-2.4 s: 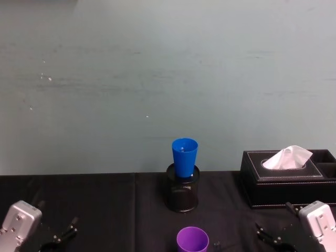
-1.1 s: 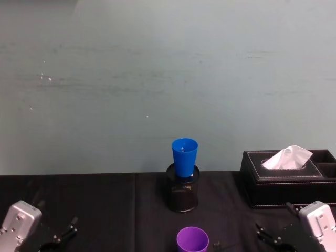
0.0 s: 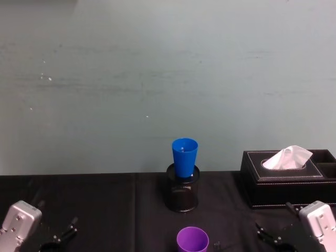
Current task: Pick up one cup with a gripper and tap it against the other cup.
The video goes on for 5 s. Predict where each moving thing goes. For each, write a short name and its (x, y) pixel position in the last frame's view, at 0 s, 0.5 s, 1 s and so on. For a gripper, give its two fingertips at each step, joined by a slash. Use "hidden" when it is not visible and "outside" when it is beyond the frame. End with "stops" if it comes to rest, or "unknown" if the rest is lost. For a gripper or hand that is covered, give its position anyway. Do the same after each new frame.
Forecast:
purple cup: (192, 246) (192, 246) (192, 246) (192, 246) (192, 246) (192, 246) (192, 246) (192, 246) (192, 246) (193, 245) (193, 237)
robot's right gripper: (257, 222)/(286, 205) (253, 211)/(282, 194) outside/(245, 230) outside/(221, 240) outside/(207, 236) outside/(195, 230) outside/(194, 231) outside/(192, 233) outside/(192, 233) outside/(192, 233) (182, 243)/(194, 224)

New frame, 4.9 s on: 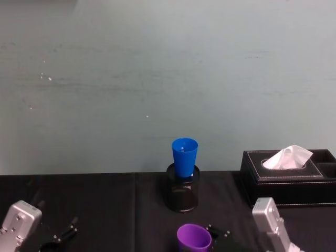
purple cup: (193, 244) (193, 217) (192, 200) (191, 186) (188, 178) (186, 171) (186, 164) (185, 159) stops
robot's right gripper: (181, 249)/(193, 230) (181, 220)/(192, 200) (180, 202)/(191, 182) (180, 185)/(191, 168) (175, 178)/(187, 163) (174, 171)/(186, 157) (174, 163)/(187, 151) (174, 156)/(187, 144) stops

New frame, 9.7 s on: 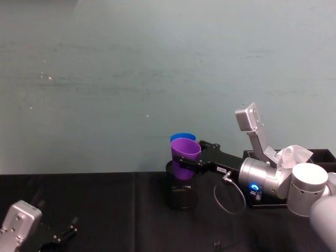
purple cup: (185, 157) (185, 160) (185, 168) (184, 177) (184, 187) (185, 200) (186, 216) (186, 240) (187, 241) stops
robot's right gripper: (173, 156)/(186, 144) (173, 158)/(186, 145) (173, 168)/(185, 154) (173, 177)/(184, 161) (173, 191)/(183, 172) (173, 204)/(184, 183) (175, 223)/(185, 200) (175, 247)/(185, 225) (176, 248)/(187, 227) (176, 248)/(187, 229) outside/(190, 225)

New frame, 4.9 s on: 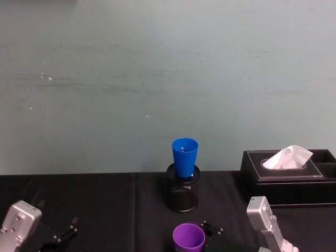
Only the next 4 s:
robot's right gripper: (175, 251)/(189, 226) outside/(190, 225) (174, 246)/(189, 219) (183, 218)/(202, 195) (203, 203)/(227, 188) (205, 205)/(230, 191) stops

